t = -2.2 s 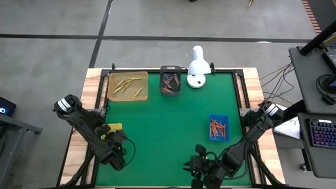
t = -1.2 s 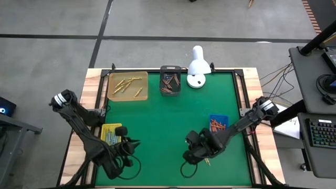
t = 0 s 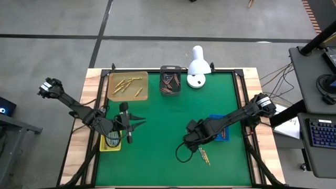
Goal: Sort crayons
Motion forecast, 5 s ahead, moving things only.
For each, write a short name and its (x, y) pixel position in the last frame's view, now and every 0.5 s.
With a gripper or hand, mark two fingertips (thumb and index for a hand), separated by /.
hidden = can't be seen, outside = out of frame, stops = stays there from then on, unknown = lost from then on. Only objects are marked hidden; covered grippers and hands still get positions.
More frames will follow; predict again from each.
gold crayon-like stick: (206, 158) (206, 158) hidden hidden hidden hidden hidden (200, 149) (193, 147) (182, 144) (163, 146)
robot's left gripper: (145, 119)/(146, 121) (146, 118)/(146, 120) (147, 118)/(147, 119) (147, 117)/(147, 119) (147, 117)/(147, 119) (147, 117)/(147, 119) (147, 117)/(147, 119) (148, 122)/(148, 124) (148, 126)/(148, 128) (153, 128)/(153, 130) (157, 142)/(156, 147)
robot's right gripper: (197, 136)/(198, 134) (199, 144)/(202, 141) (206, 156)/(209, 154) (207, 160)/(210, 158) (207, 158)/(210, 156) (206, 158)/(209, 156) (208, 156)/(211, 154) (210, 155)/(210, 154) (208, 155)/(208, 155) (185, 146)/(185, 146) (165, 148)/(165, 148)

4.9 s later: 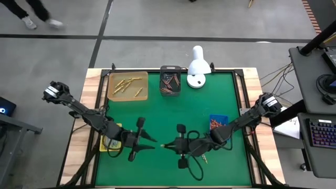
gold crayon-like stick: (163, 146) (161, 147) (160, 147) (153, 126) (144, 100) hidden hidden hidden hidden hidden hidden
passerby's hand: outside outside (79, 22)/(77, 27) (137, 27)/(134, 32) (203, 33)/(201, 38) (296, 20)/(292, 26) (291, 42)/(287, 45) outside outside outside outside
robot's left gripper: (157, 142)/(155, 147) (161, 146)/(160, 151) (161, 147)/(161, 148) (162, 144)/(162, 144) (151, 106)/(151, 107) (138, 83)/(138, 83) (134, 80)/(134, 80) (134, 81)/(135, 83) (138, 81)/(139, 83) (152, 93)/(153, 95) (157, 113)/(157, 116)
robot's right gripper: (165, 146)/(165, 146) (161, 147)/(161, 147) (162, 147)/(162, 147) (162, 148)/(161, 144) (167, 135)/(168, 129) (167, 135)/(168, 129) (167, 135)/(168, 129) (168, 136)/(169, 129) (169, 136)/(171, 129) (172, 146)/(173, 140) (175, 147)/(176, 143)

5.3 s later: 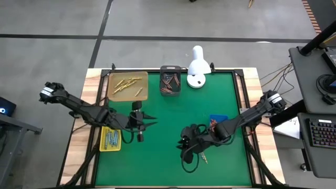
gold crayon-like stick: (204, 156) (204, 156) (204, 156) (204, 156) (204, 156) (206, 155) (209, 154) (217, 151) (225, 149) stops
robot's left gripper: (157, 118)/(157, 121) (155, 122)/(155, 125) (155, 122)/(155, 125) (155, 122)/(155, 125) (155, 122)/(155, 125) (155, 122)/(155, 125) (155, 122)/(155, 125) (157, 124)/(157, 127) (156, 131)/(156, 134) (162, 141)/(161, 144) (164, 143)/(162, 147)
robot's right gripper: (177, 147)/(178, 143) (185, 144)/(186, 141) (193, 147)/(195, 144) (197, 149)/(198, 146) (198, 147)/(199, 144) (197, 148)/(199, 145) (196, 148)/(196, 147) (186, 144)/(186, 144) (165, 142)/(165, 142) (154, 141)/(154, 141) (154, 141)/(154, 141)

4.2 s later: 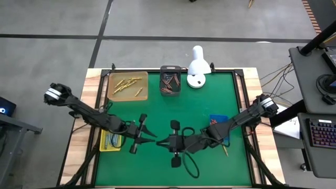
robot's left gripper: (157, 137)/(156, 140) (164, 142)/(162, 147) (164, 144)/(163, 146) (162, 144)/(162, 144) (147, 133)/(147, 133) (113, 135)/(113, 135) (106, 138)/(107, 139) (109, 137)/(111, 139) (134, 126)/(135, 128) (153, 134)/(153, 136) (160, 141)/(159, 142)
robot's right gripper: (158, 143)/(158, 143) (154, 140)/(154, 140) (154, 142)/(154, 142) (155, 144)/(155, 139) (161, 140)/(161, 135) (163, 139)/(163, 134) (164, 139)/(164, 134) (165, 139)/(165, 134) (172, 139)/(173, 134) (186, 145)/(186, 141) (203, 149)/(204, 147)

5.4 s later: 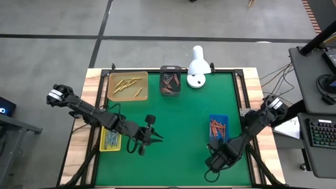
gold crayon-like stick: hidden hidden hidden hidden hidden (201, 150) (180, 126) (158, 101) (153, 87) (140, 82) (137, 80)
robot's left gripper: (163, 139)/(163, 141) (167, 132)/(166, 134) (162, 124)/(162, 126) (162, 124)/(161, 126) (162, 124)/(161, 126) (159, 123)/(159, 124) (148, 120)/(148, 122) (137, 116)/(137, 118) (127, 110)/(126, 111) (121, 107)/(121, 109) (120, 106)/(119, 108)
robot's right gripper: (217, 157)/(219, 155) (225, 154)/(230, 151) (224, 154)/(229, 151) (224, 152)/(226, 151) (223, 153)/(223, 153) (208, 162)/(208, 162) (181, 141)/(181, 141) (161, 107)/(161, 107) (156, 89)/(156, 89) (141, 85)/(141, 85) (138, 80)/(138, 80)

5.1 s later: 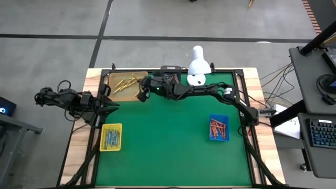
gold crayon-like stick: (136, 79) (137, 84) (134, 88) stops
robot's left gripper: (119, 106)/(119, 108) (120, 106)/(119, 108) (120, 106)/(120, 108) (126, 111)/(125, 113) (133, 115)/(133, 117) (132, 112)/(132, 114) (126, 109)/(126, 111) (122, 107)/(122, 109) (124, 107)/(124, 109) (128, 110)/(128, 112) (130, 108)/(130, 110)
robot's right gripper: (138, 80)/(138, 80) (138, 82)/(139, 80) (135, 89)/(137, 84) (139, 111)/(139, 107) (161, 112)/(161, 108) (182, 104)/(182, 100) (194, 101)/(194, 98) (201, 100)/(201, 98) (210, 99)/(210, 97) (218, 98)/(219, 96) (216, 101)/(216, 99)

